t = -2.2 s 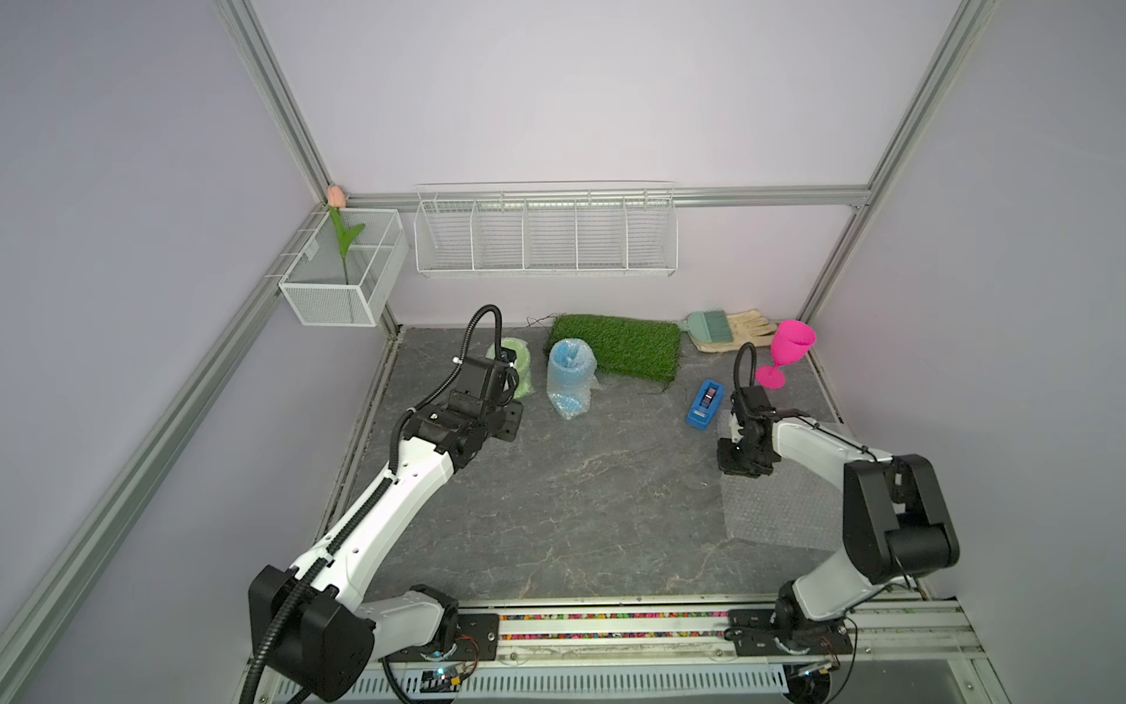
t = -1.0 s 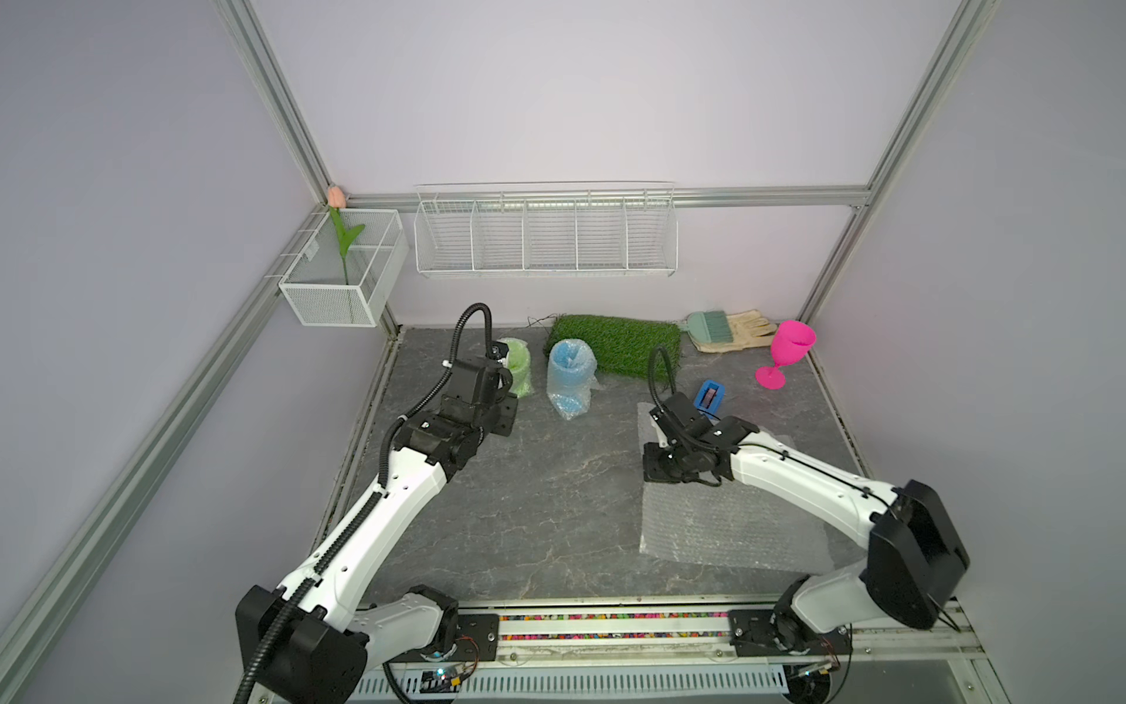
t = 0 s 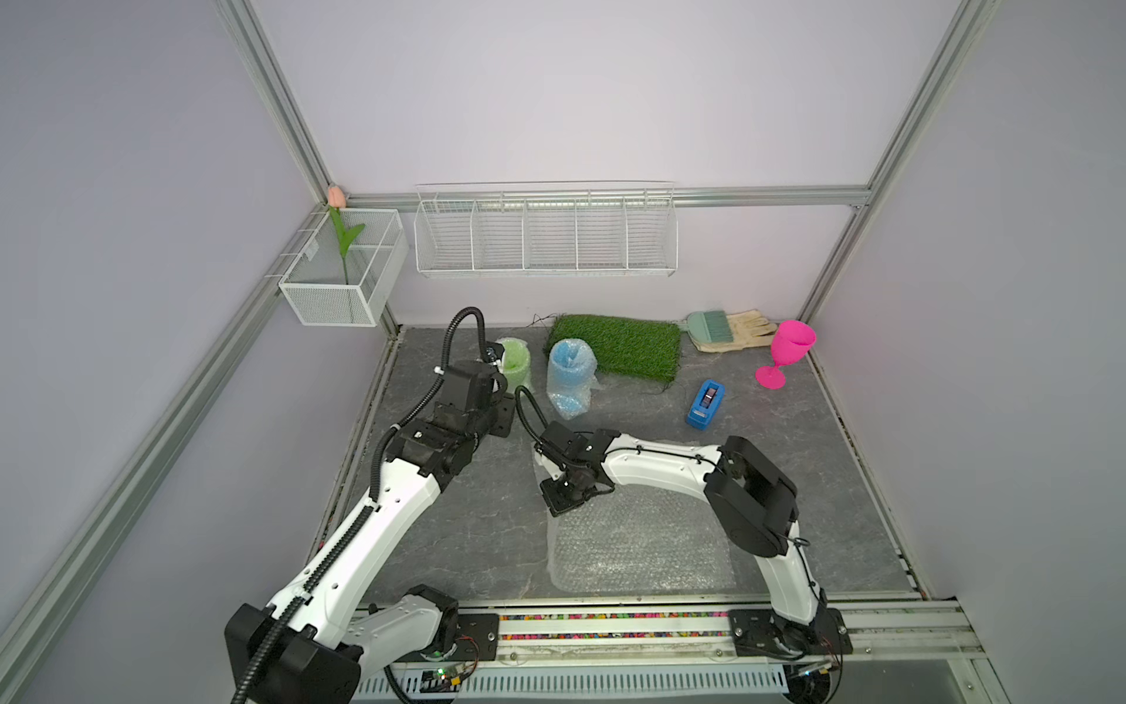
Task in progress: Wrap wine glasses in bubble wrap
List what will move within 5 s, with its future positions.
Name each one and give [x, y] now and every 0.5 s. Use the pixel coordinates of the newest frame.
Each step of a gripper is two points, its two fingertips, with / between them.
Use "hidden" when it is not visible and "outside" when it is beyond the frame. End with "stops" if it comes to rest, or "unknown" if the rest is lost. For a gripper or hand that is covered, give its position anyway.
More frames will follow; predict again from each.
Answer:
robot's left gripper: [484, 392]/[508, 398] [485, 393]/[509, 398] [484, 393]/[508, 398] [487, 393]/[510, 398] [510, 404]/[532, 408] [492, 407]/[536, 414] stops
robot's right gripper: [553, 507]/[554, 507] [556, 501]/[557, 500] [555, 503]/[557, 501] [548, 485]/[573, 472] [691, 403]/[729, 409] [787, 364]/[824, 378] [781, 346]/[815, 353] [773, 341]/[805, 345] [770, 338]/[803, 342] [776, 335]/[806, 338] [777, 324]/[809, 330]

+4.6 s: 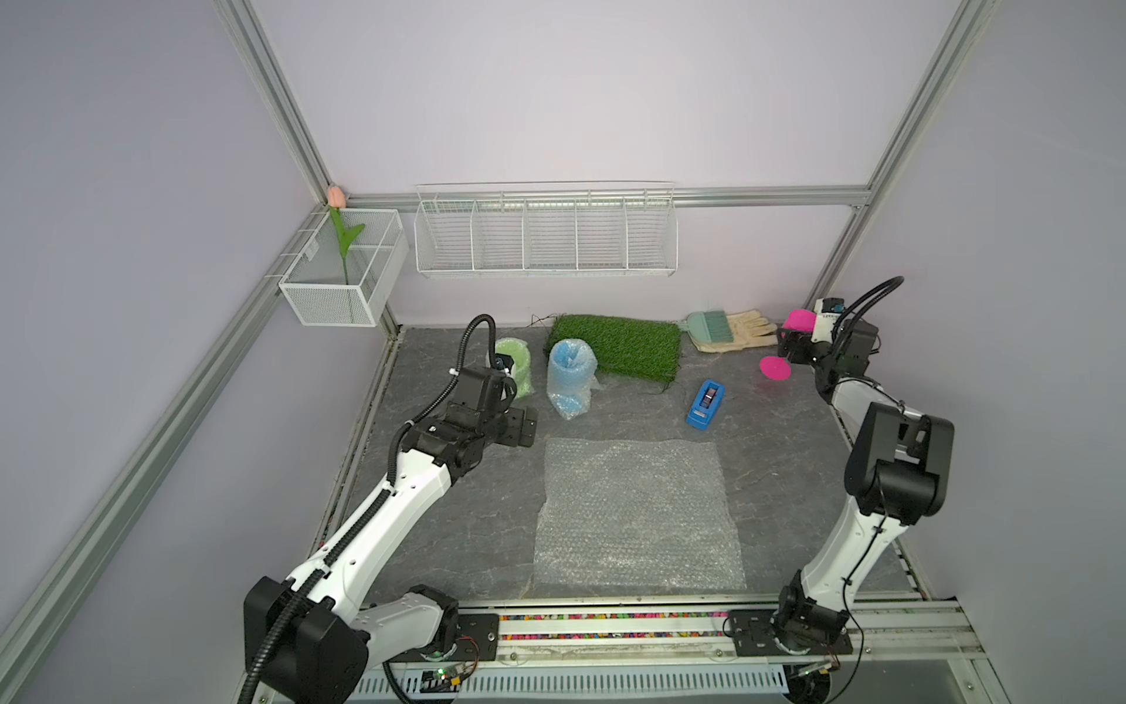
pink wine glass: [792, 343] [770, 351] [694, 413] [604, 488] [587, 506] [587, 506] [587, 502] stops
robot's left gripper: [486, 407]/[533, 417] [492, 409]/[537, 418] [511, 448]/[543, 448] [531, 509]/[550, 503] [540, 510]/[550, 507] [544, 509]/[546, 509] [544, 501]/[545, 501] [563, 479]/[564, 479] [599, 483]/[600, 483] [607, 482]/[608, 482] [582, 465]/[610, 464]
robot's right gripper: [779, 330]/[811, 333] [771, 327]/[801, 335] [663, 399]/[682, 411] [571, 478]/[594, 488] [567, 487]/[593, 497] [570, 476]/[603, 485] [599, 472]/[620, 476] [601, 488]/[609, 489] [608, 490]/[616, 492] [599, 462]/[611, 469] [609, 469]/[610, 469]

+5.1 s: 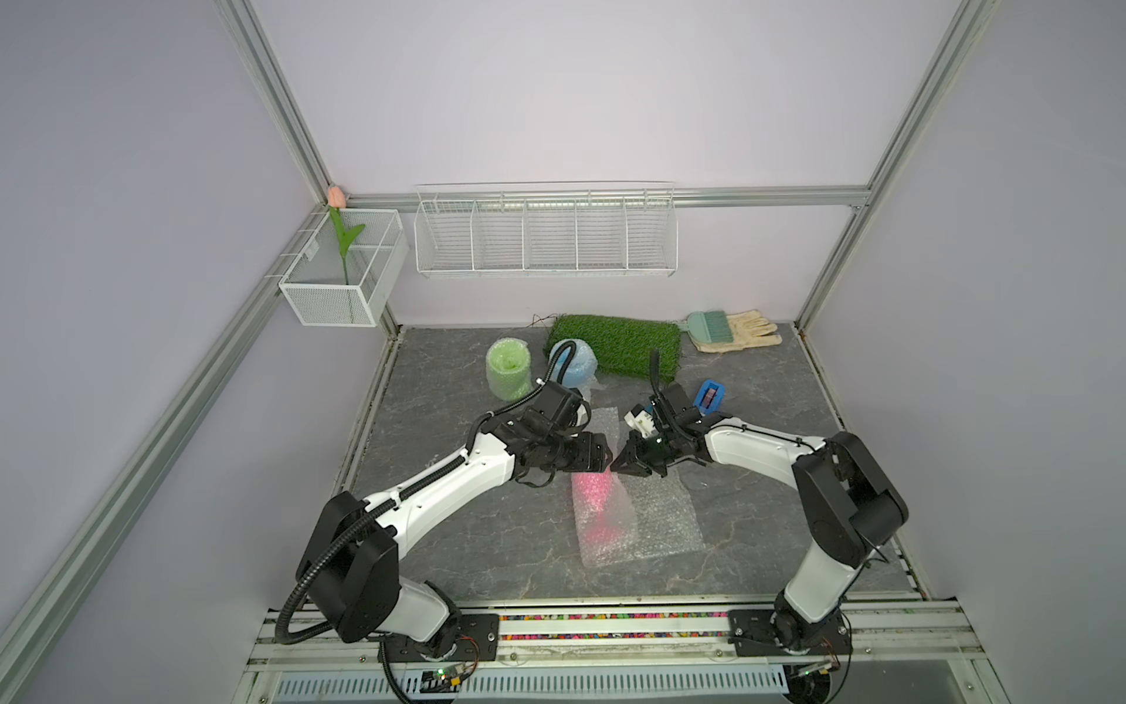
clear bubble wrap sheet: [633, 496] [635, 498] [625, 499] [615, 500] [605, 502] [598, 503] [596, 507] [599, 508] stops
pink wine glass: [596, 498] [603, 498] [595, 499] [587, 500] [579, 502] [574, 505] [572, 507] [577, 506] [586, 505] stops
robot's left gripper: [576, 459]/[611, 458] [572, 472]/[615, 469] [580, 474]/[620, 471] [580, 464]/[612, 466] [571, 473]/[598, 471] [566, 480]/[593, 478] [567, 483]/[594, 482] [575, 479]/[604, 481] stops
robot's right gripper: [611, 469]/[612, 469] [619, 470]/[620, 471] [627, 470]/[629, 471] [629, 472]/[643, 476] [594, 522]/[598, 522] [602, 533]/[606, 534] [597, 471]/[600, 473] [611, 476]/[618, 480] [635, 517]/[657, 528] [628, 524]/[631, 527] [615, 508]/[616, 508]

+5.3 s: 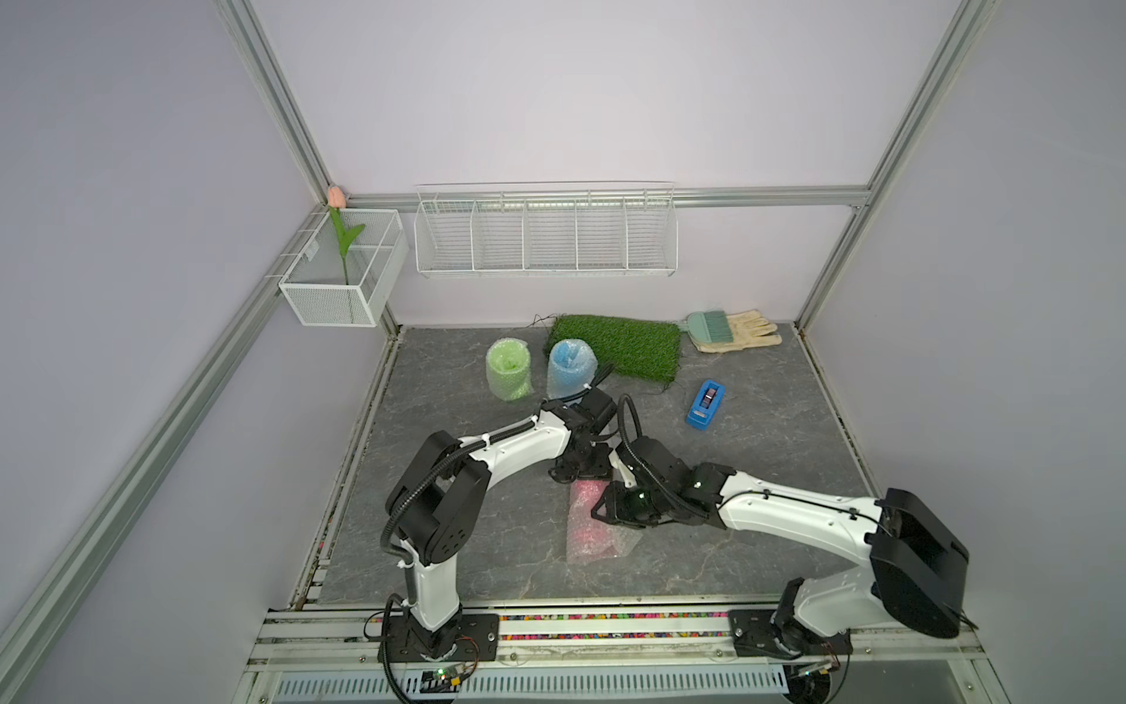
robot's left gripper: [576, 476]/[607, 476] [576, 476]/[608, 473] [560, 479]/[601, 470] [524, 459]/[567, 446] [503, 489]/[545, 479] [515, 437]/[557, 433] [541, 452]/[560, 451] [550, 452]/[551, 452] [533, 490]/[534, 490] [524, 483]/[535, 482] [559, 463]/[573, 489]
robot's right gripper: [592, 514]/[605, 516] [572, 522]/[602, 521] [593, 520]/[599, 519] [617, 520]/[619, 518] [634, 526]/[635, 524] [641, 524]/[641, 522] [642, 517]/[642, 515] [645, 513]/[645, 512] [646, 495]/[646, 493] [645, 499]/[645, 498] [644, 505]/[645, 503]

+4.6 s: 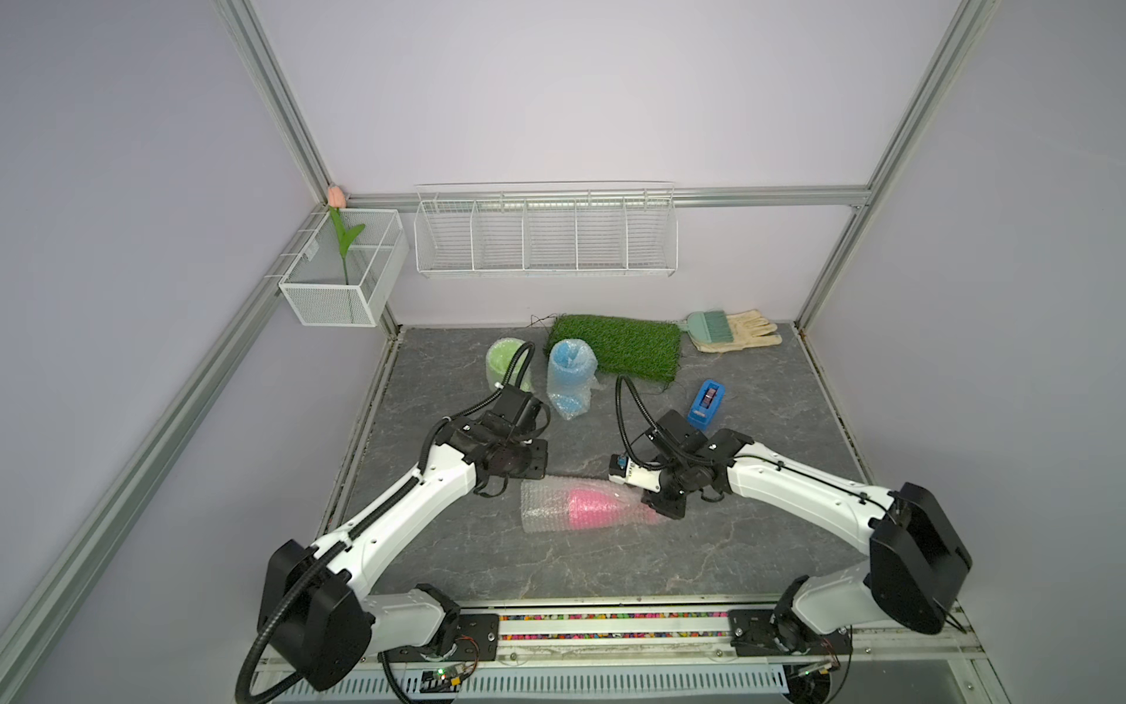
robot's left gripper: [526, 462]/[543, 463] [563, 472]/[574, 506] [573, 476]/[572, 521] [576, 457]/[571, 505] [569, 485]/[564, 520] [568, 493]/[566, 505] [565, 500]/[565, 502] [558, 498]/[558, 500] stops
robot's right gripper: [645, 502]/[645, 500] [645, 505]/[645, 503] [646, 506]/[646, 504] [646, 506]/[646, 505] [647, 507]/[647, 506] [647, 508]/[647, 507] [647, 514]/[649, 493] [674, 436]/[689, 426] [706, 405]/[713, 413] [703, 409]/[707, 417] [701, 401]/[705, 408]

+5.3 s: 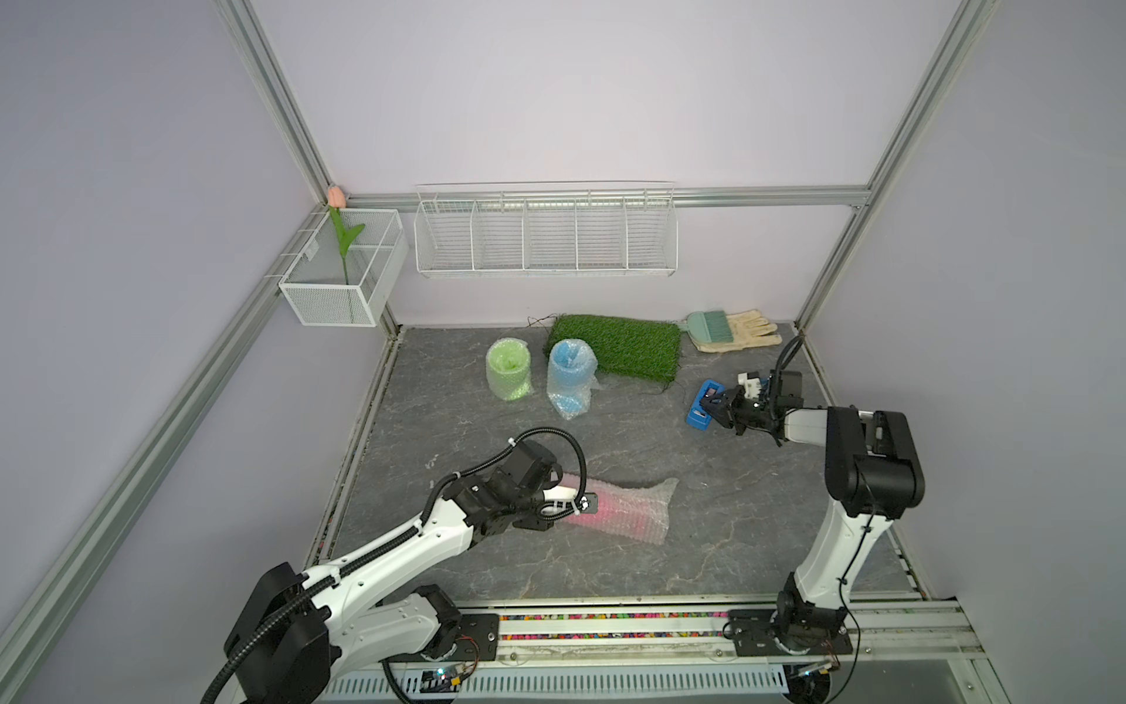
robot's right gripper: [700, 401]/[703, 406] [702, 402]/[702, 403] [704, 398]/[704, 399] [686, 431]/[686, 432] [670, 474]/[673, 479] [688, 450]/[695, 462] [696, 424]/[704, 437] [692, 420]/[695, 426] [694, 426]/[695, 427] [700, 428]/[701, 429] [698, 398]/[699, 398]

